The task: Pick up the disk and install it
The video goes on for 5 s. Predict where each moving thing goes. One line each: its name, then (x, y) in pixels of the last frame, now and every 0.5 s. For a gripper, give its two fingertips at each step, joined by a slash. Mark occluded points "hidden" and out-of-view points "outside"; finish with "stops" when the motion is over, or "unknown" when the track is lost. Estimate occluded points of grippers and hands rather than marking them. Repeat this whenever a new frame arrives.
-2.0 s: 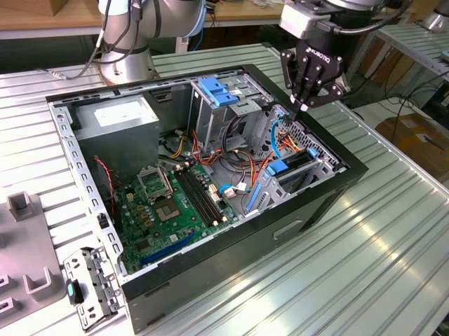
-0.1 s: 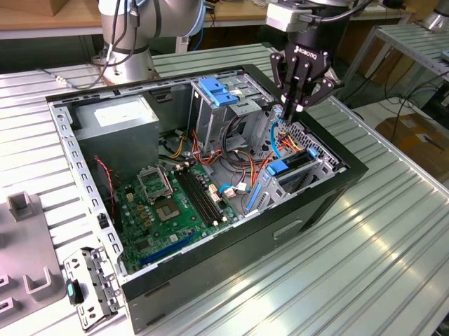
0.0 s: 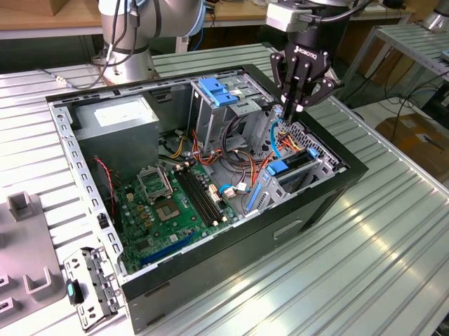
gripper: (288, 117)/(294, 120) (288, 115)/(294, 118) (286, 112)/(292, 116) (285, 115)/(290, 118) (285, 118)/(291, 121) (286, 121)/(292, 124) (289, 126)/(291, 127) (288, 128)/(294, 131) (290, 131)/(293, 133) (290, 132)/(293, 133) (287, 133)/(290, 134)

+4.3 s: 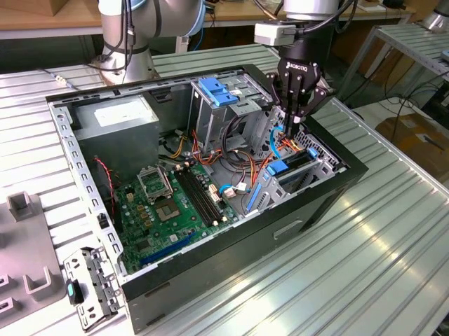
gripper: (290, 132)/(293, 133) (288, 132)/(291, 134) (287, 133)/(289, 134) (286, 133)/(289, 134) (286, 133)/(289, 134) (285, 134)/(288, 135) (283, 135)/(285, 136) (285, 137)/(288, 139) (288, 141)/(291, 143) (291, 145)/(294, 146) (291, 145)/(294, 146)

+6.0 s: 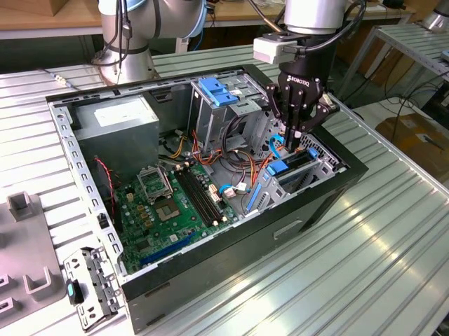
gripper: (291, 145)/(294, 146) (291, 145)/(293, 147) (290, 146)/(292, 147) (291, 148)/(294, 149) (292, 149)/(295, 151) (293, 151)/(295, 153) (291, 150)/(293, 152) (292, 150)/(295, 152) (294, 151)/(297, 153) stops

